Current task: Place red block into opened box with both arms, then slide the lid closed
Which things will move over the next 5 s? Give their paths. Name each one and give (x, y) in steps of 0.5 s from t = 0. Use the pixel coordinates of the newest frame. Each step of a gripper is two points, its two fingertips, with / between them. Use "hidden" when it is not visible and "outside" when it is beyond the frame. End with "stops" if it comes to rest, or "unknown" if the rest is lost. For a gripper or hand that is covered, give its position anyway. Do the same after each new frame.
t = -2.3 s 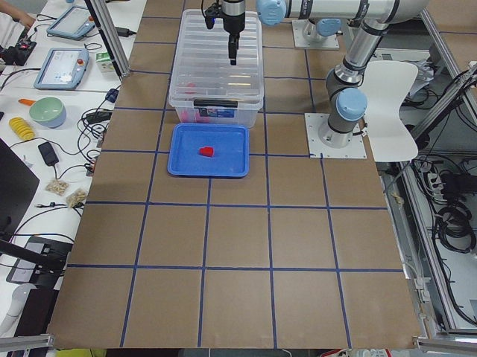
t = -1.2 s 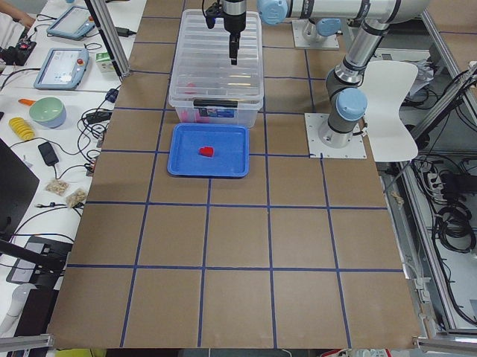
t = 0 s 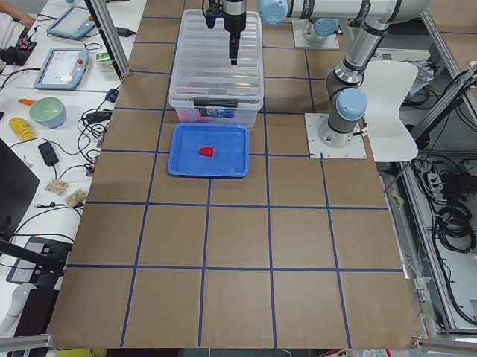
clear ribbed box lid: (218, 54) (219, 51) (219, 46) (220, 37) (221, 30) (222, 25) stops
right gripper: (234, 65)/(234, 58) (234, 66)/(234, 59) (233, 69)/(233, 62) (231, 80)/(230, 73) (226, 98)/(224, 92) (219, 123)/(215, 118) (212, 145)/(207, 141) (206, 155)/(205, 149) (206, 159)/(206, 152) (206, 163)/(206, 155) (202, 155)/(200, 148)

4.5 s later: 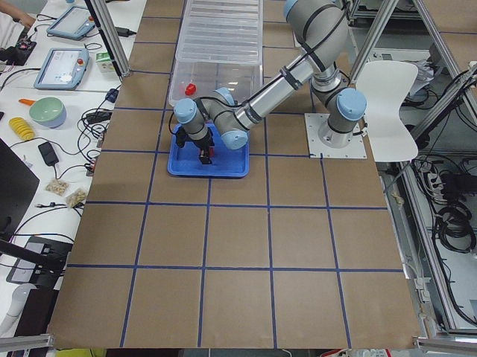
red block: (206, 152) (200, 146) (193, 140) (195, 127) (201, 110) (207, 93) hidden hidden hidden hidden hidden
right gripper: (206, 163)/(206, 155) (202, 155)/(200, 148) (198, 147)/(194, 142) (201, 132)/(196, 128) (206, 115)/(202, 110) (212, 97)/(209, 92) (213, 97)/(210, 92) (212, 102)/(210, 97) (212, 106)/(209, 102) (212, 105)/(209, 100) (212, 101)/(210, 95)

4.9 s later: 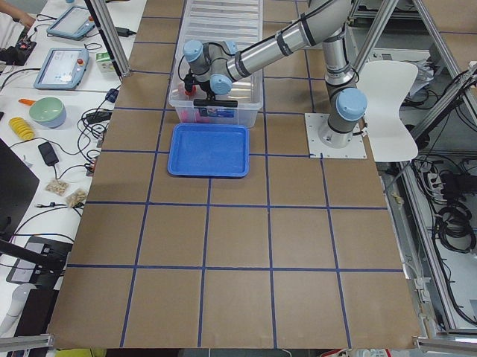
clear ribbed box lid: (222, 22) (222, 22) (222, 22) (222, 22) (221, 26) (221, 30) (220, 41) (218, 53) stops
right gripper: (212, 103)/(209, 97) (217, 88)/(215, 81) (222, 73)/(221, 66) (227, 59)/(226, 52) (231, 58)/(230, 51) (235, 57)/(234, 51) stops

